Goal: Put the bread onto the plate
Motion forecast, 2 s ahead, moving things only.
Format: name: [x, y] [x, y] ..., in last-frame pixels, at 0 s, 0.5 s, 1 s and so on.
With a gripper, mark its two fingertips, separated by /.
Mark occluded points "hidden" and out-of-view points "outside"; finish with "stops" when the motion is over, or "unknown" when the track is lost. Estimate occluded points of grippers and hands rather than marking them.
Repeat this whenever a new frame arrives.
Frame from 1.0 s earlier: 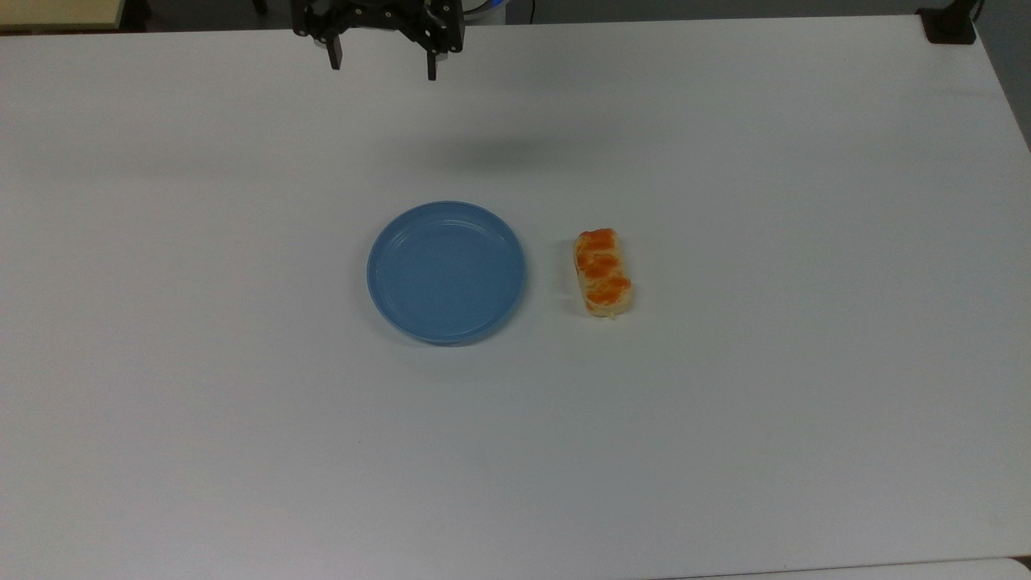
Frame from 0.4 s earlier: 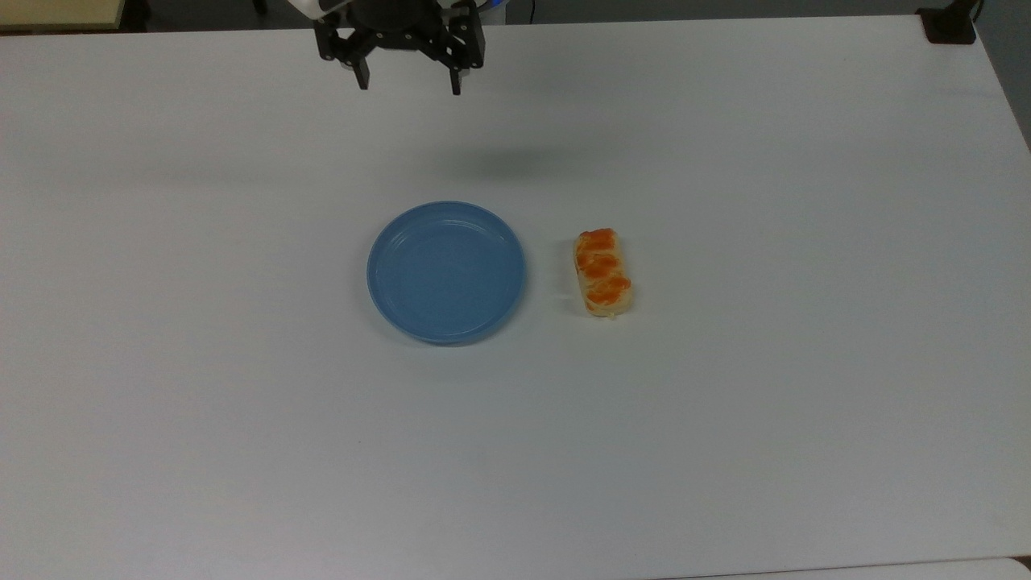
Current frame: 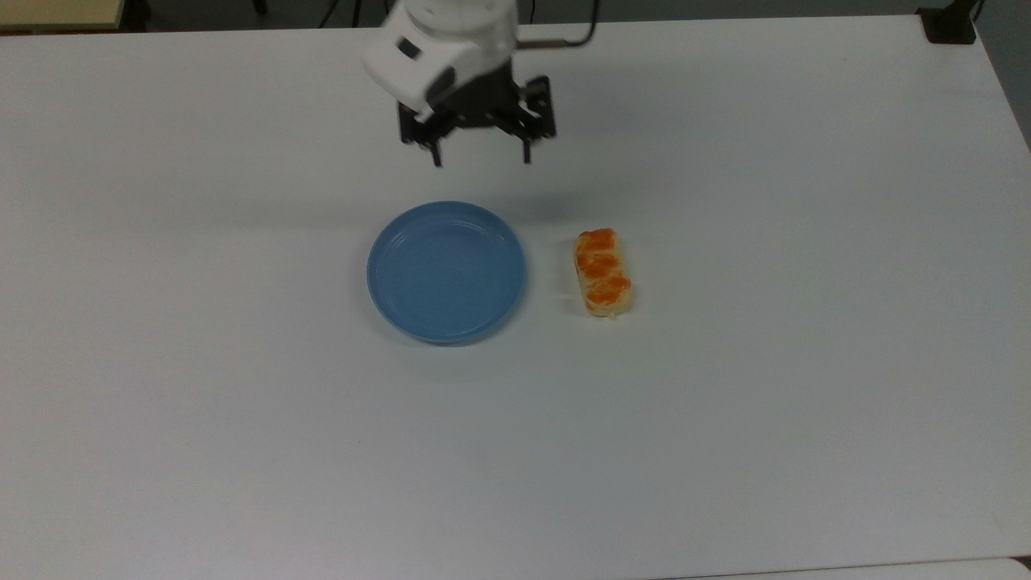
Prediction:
toasted bread: [603, 274] [603, 274] [605, 275] [597, 278] [490, 275]
black robot gripper: [438, 166]/[527, 163] [548, 233]/[626, 227] [570, 269]/[631, 267] [579, 267]/[611, 265] [471, 264]/[504, 262]

